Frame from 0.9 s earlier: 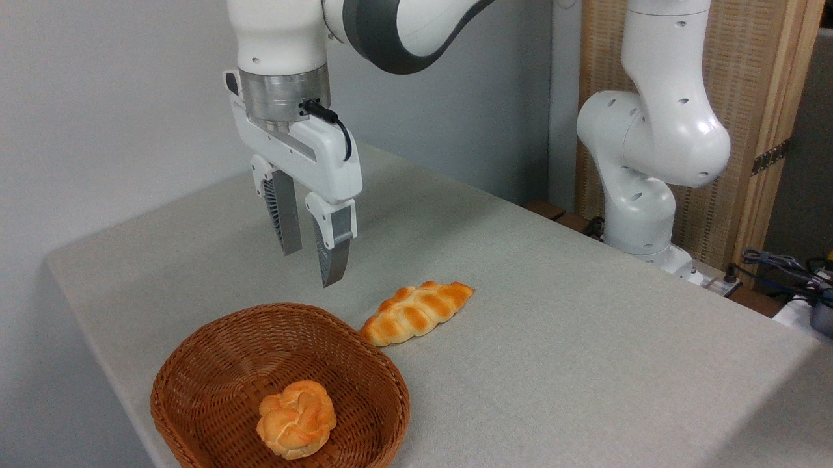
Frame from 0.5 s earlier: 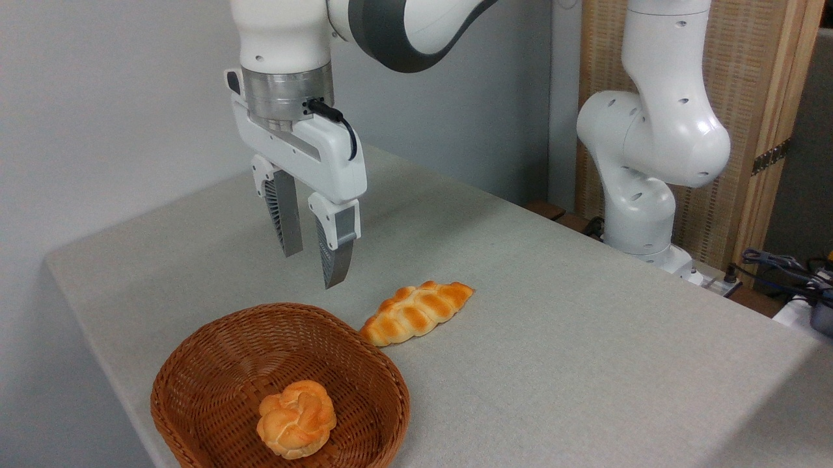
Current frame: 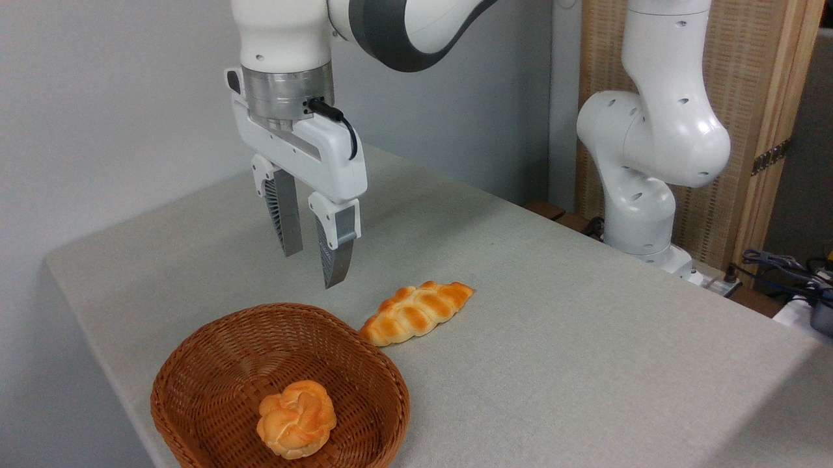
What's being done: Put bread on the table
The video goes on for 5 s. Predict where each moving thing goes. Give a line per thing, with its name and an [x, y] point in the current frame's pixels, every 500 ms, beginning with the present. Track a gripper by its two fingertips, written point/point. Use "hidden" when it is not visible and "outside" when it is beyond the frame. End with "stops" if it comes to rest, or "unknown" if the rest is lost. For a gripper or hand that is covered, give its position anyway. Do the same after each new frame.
round knotted bread roll: [297, 420] [297, 420] [297, 420] [297, 420] [297, 420] [294, 420] [282, 413] [279, 409] [273, 390] [289, 335] [361, 298]
robot gripper: [294, 254]/[333, 286] [294, 254]/[333, 286] [292, 251]/[329, 283] [275, 268]/[315, 302] [277, 358]/[327, 394] [282, 404]/[329, 446] [272, 403]/[318, 451] [270, 402]/[301, 436] [264, 385]/[287, 410] [280, 328]/[305, 352] [351, 292]/[377, 314]

